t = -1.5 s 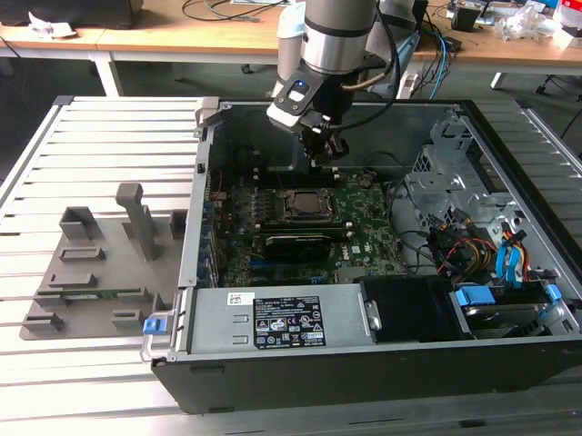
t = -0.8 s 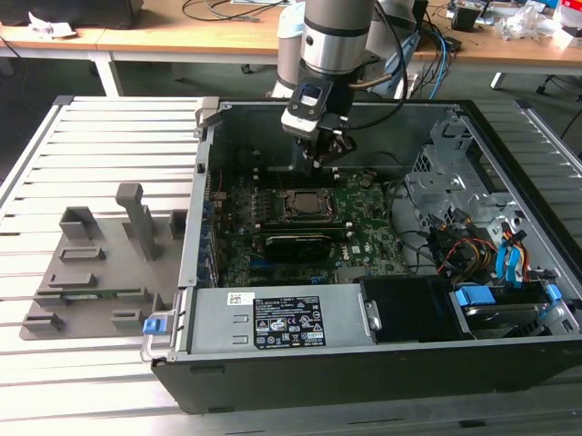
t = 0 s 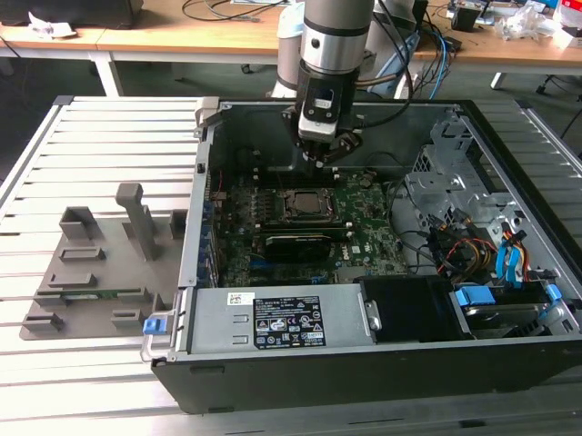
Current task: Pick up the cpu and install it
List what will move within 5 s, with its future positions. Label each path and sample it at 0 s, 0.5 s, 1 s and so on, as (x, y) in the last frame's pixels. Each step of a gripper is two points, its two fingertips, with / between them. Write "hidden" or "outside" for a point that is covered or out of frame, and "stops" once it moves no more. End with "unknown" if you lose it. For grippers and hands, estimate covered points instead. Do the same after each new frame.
gripper: (313, 181)/(313, 181) (314, 181)/(313, 181) (314, 181)/(314, 181) (314, 179)/(314, 179) (314, 179)/(314, 179) (315, 179)/(314, 179) (315, 179)/(314, 179) (314, 180)/(313, 180) (299, 182)/(299, 182) (284, 181)/(283, 181) (272, 179)/(272, 179)

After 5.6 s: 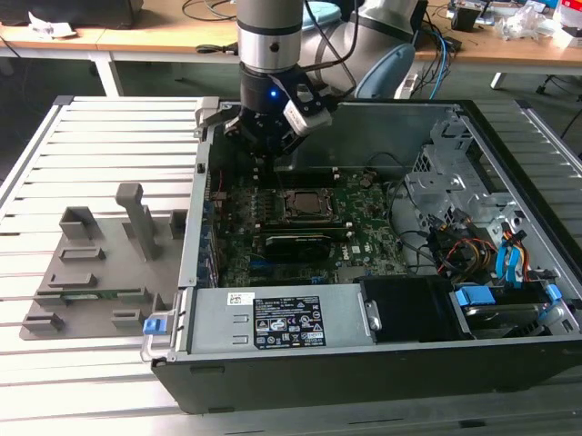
metal CPU socket locking lever: (279, 182) (279, 182) (280, 181) (282, 180) (285, 178) (290, 179) (302, 182) stops
gripper: (269, 180)/(269, 180) (267, 178)/(266, 178) (266, 174)/(266, 174) (276, 172)/(276, 172) (280, 172)/(279, 172) (281, 172)/(280, 172) (294, 172)/(294, 172) (295, 173)/(295, 173) (297, 177)/(297, 177) (297, 179)/(297, 179) (297, 183)/(297, 183)

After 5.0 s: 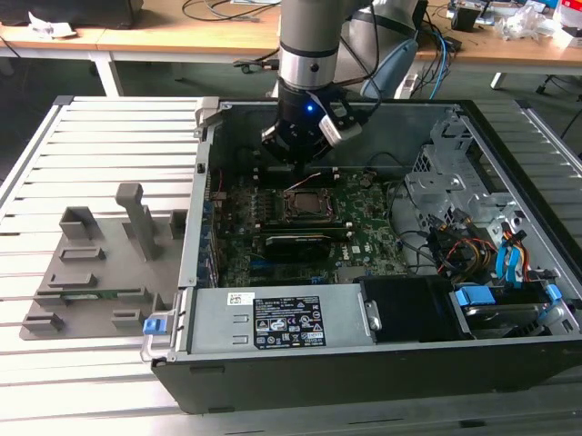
gripper: (297, 183)/(297, 183) (297, 183)/(297, 183) (302, 184)/(301, 184) (306, 186)/(306, 186) (309, 190)/(309, 190) (313, 190)/(313, 191) (316, 191)/(316, 191) (316, 186)/(316, 186) (317, 190)/(317, 190) (319, 198)/(319, 198) (321, 205)/(320, 205)

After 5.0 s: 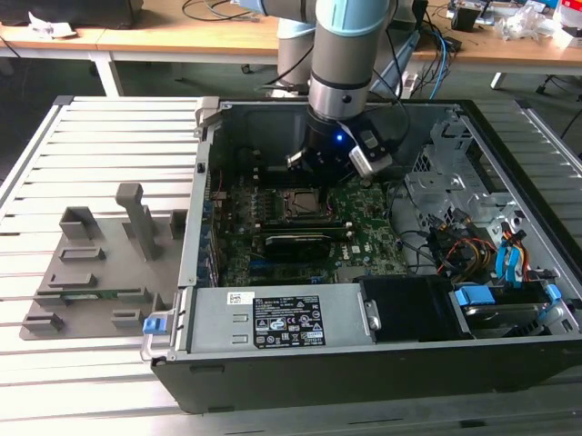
gripper: (321, 205)/(320, 205) (323, 193)/(322, 193) (324, 185)/(324, 185) (324, 185)/(324, 185) (324, 185)/(324, 185) (325, 190)/(325, 190) (327, 198)/(326, 198) (328, 202)/(327, 202) (329, 208)/(328, 208) (324, 207)/(324, 207) (312, 211)/(312, 211)

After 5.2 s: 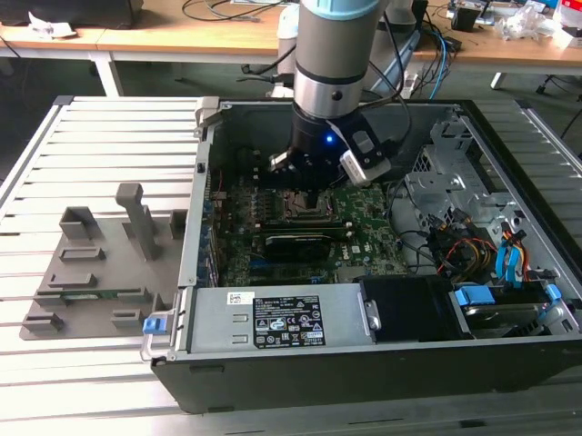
gripper: (309, 211)/(309, 211) (300, 211)/(299, 211) (294, 216)/(294, 216) (287, 221)/(286, 221) (282, 225)/(281, 225) (279, 227)/(279, 227) (278, 229)/(278, 229) (277, 227)/(277, 227) (277, 225)/(277, 225) (278, 222)/(278, 222) (279, 214)/(279, 214)

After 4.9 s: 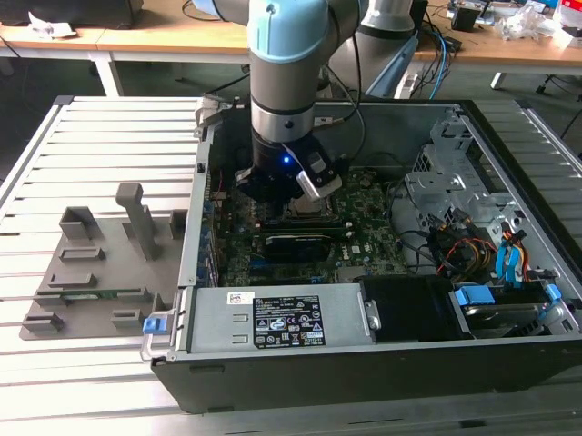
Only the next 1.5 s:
gripper: (279, 216)/(278, 216) (285, 211)/(284, 211) (298, 207)/(297, 207) (308, 197)/(308, 197)

